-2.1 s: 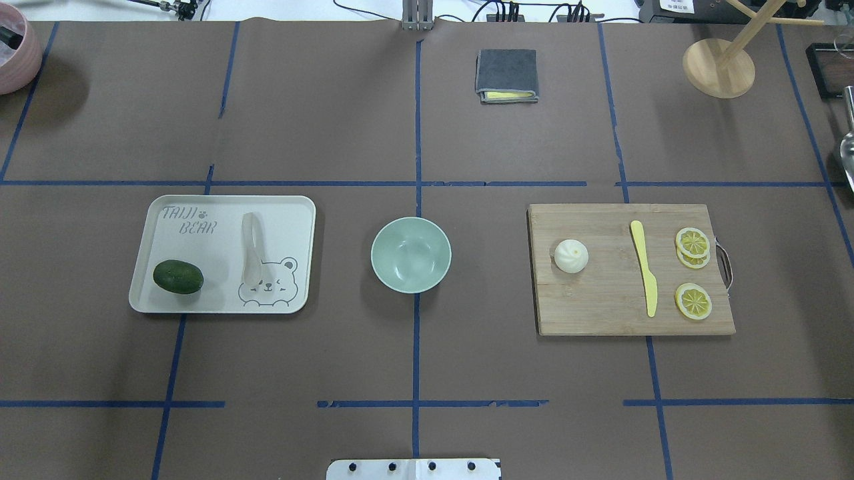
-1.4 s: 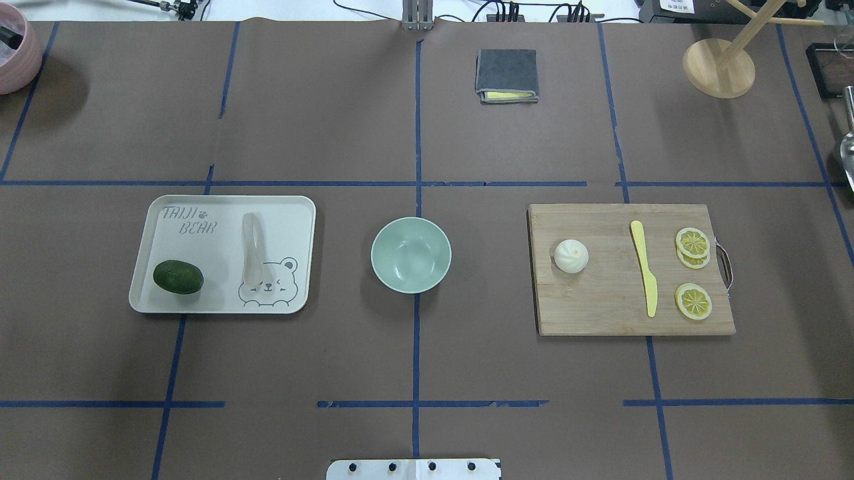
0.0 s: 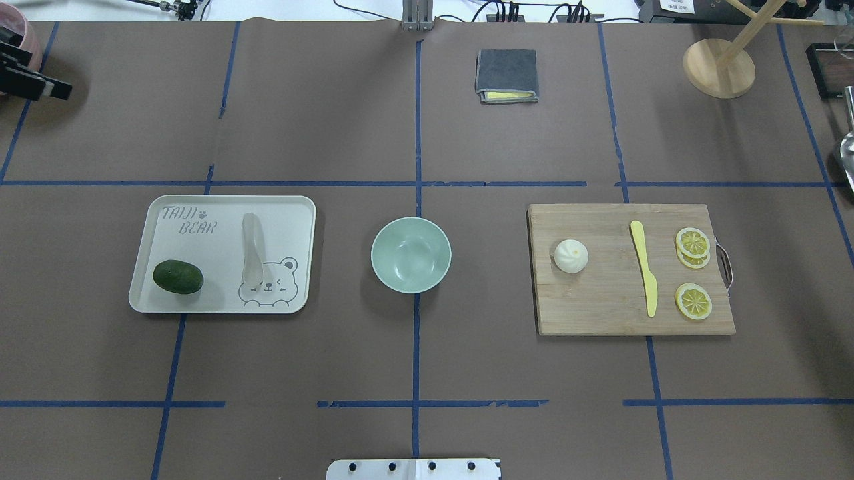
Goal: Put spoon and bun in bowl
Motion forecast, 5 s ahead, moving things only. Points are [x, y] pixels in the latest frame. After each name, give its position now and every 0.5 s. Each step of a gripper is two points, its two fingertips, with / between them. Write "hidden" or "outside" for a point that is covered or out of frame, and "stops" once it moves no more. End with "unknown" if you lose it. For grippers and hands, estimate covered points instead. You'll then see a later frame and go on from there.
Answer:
white soup spoon: [252, 252] [252, 252] [252, 252] [252, 252] [252, 252] [252, 252] [249, 251] [248, 244] [275, 235] [337, 225] [389, 231]
robot's left gripper: [47, 64]/[83, 93] [154, 123]/[200, 142] [208, 189]/[251, 189] [236, 222]/[270, 219] [239, 230]/[268, 228] [244, 232]/[266, 230] [249, 229]/[261, 228] [255, 226]/[258, 226] [267, 219]/[269, 218] [327, 200]/[330, 199] [388, 209]/[390, 207]

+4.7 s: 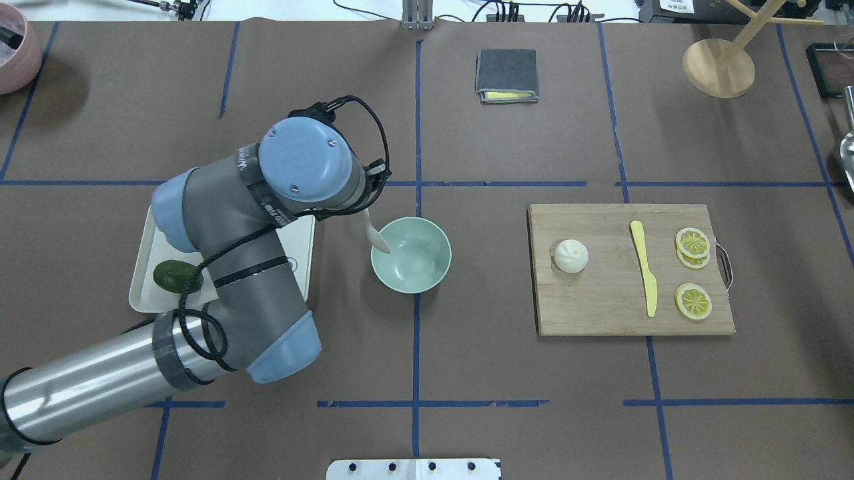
white soup spoon: [375, 221] [403, 241] stops
white steamed bun: [571, 256] [571, 256] [571, 256] [571, 256] [571, 256] [571, 256] [571, 256] [571, 256] [570, 255] [570, 255] [520, 249]
robot's left gripper: [359, 198]/[362, 197] [396, 216]/[398, 214] [381, 222]/[403, 211] [294, 187]/[350, 188] [102, 111]/[152, 137] outside outside stops
robot's right gripper: outside outside outside outside [835, 148]/outside [697, 177]/[747, 166] [604, 230]/[656, 221] [569, 247]/[616, 238] [559, 259]/[601, 248] [571, 258]/[580, 255] [527, 242]/[532, 241]

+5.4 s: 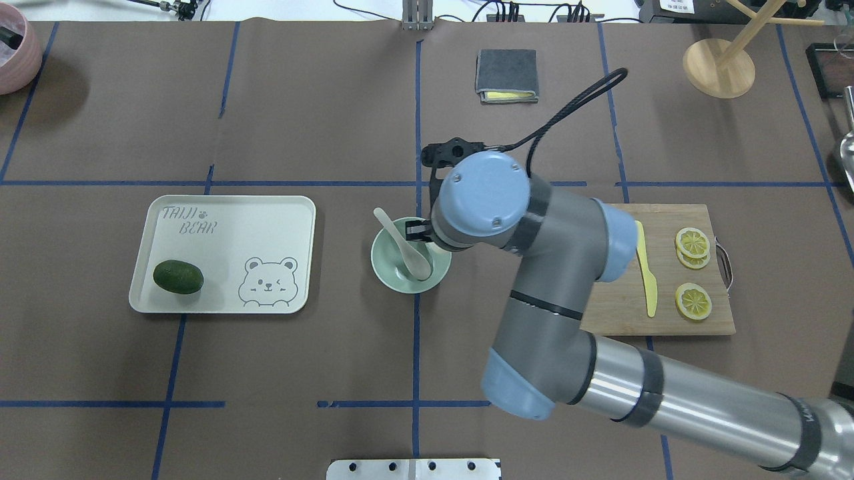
white steamed bun: [438, 240] hidden [420, 245] stops
robot's right gripper: [447, 237]/[451, 237] [413, 250]/[420, 249] [398, 242]/[446, 240] [466, 181]/[517, 176] [629, 141]/[676, 125] [823, 139]/outside outside outside outside stops

